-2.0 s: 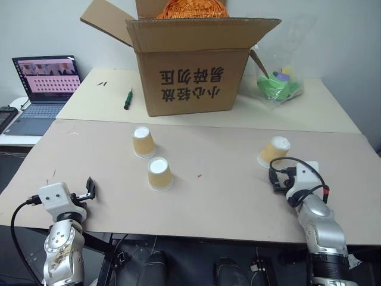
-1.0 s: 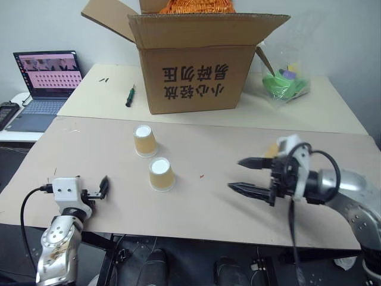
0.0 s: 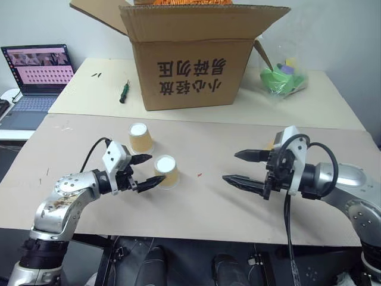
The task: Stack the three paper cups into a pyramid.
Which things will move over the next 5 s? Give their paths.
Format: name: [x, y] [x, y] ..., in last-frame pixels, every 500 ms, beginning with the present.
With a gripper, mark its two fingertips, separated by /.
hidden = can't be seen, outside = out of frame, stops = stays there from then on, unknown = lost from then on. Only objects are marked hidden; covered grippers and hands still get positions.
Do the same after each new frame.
tan paper cup: [166, 172] [168, 166] [176, 157] [217, 159] [224, 165] stops
tan paper cup: [143, 141] [143, 141] [143, 141] [143, 141] [143, 141] [143, 141] [144, 139] [145, 133] [146, 132] [149, 130] [158, 126]
left gripper: [153, 156]/[166, 176] [159, 153]/[170, 170] [170, 147]/[180, 161] [214, 149]/[221, 163] [220, 152]/[226, 173] [167, 130]/[185, 144] [144, 141]/[167, 144] [138, 132]/[162, 133] [135, 129]/[158, 129] [139, 120]/[160, 121] [148, 114]/[166, 116]
right gripper: [222, 177]/[234, 155] [223, 174]/[236, 152] [223, 170]/[237, 149] [221, 169]/[237, 147] [222, 169]/[239, 147] [223, 167]/[238, 147] [220, 168]/[234, 148] [220, 166]/[234, 147] [220, 167]/[233, 147] [221, 167]/[234, 147] [222, 166]/[236, 146]

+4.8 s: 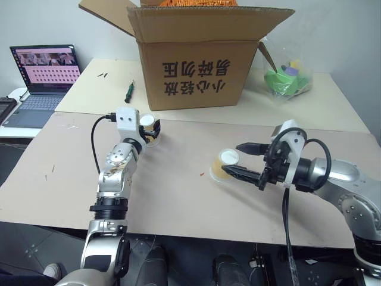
tan paper cup: [224, 165] [224, 165] [230, 166] [234, 166] stops
tan paper cup: [149, 130] [170, 120] [196, 155] [208, 171] stops
tan paper cup: hidden hidden [277, 151] [277, 151] [277, 151] [274, 147] [270, 141] [265, 140] [264, 120] [237, 105] [230, 133]
left gripper: [141, 119]/[160, 119] [159, 107]/[177, 112] [193, 140]/[204, 153] [208, 153]/[217, 174] [196, 143]/[204, 169] [188, 135]/[197, 161] [188, 133]/[198, 159] [187, 131]/[199, 156] [186, 131]/[198, 156] [189, 133]/[201, 157] [190, 133]/[201, 158]
right gripper: [221, 167]/[235, 147] [223, 164]/[238, 145] [225, 166]/[240, 147] [227, 166]/[243, 147] [251, 168]/[269, 152] [266, 157]/[285, 145] [263, 140]/[282, 133] [258, 133]/[276, 129] [259, 112]/[277, 105] [237, 94]/[252, 76] [226, 125]/[237, 107]

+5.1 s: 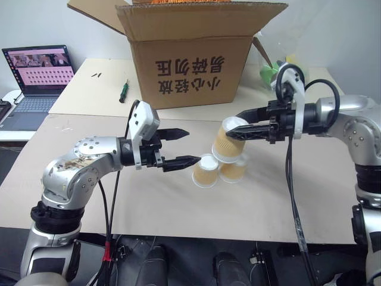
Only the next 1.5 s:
tan paper cup: [230, 140] [227, 145] [228, 148] [228, 148]
left gripper: [190, 133]/[201, 158] [189, 133]/[201, 158] [189, 132]/[201, 157] [131, 122]/[155, 127]
right gripper: [225, 133]/[235, 116] [222, 139]/[231, 122] [224, 125]/[233, 104] [283, 104]/[308, 93]

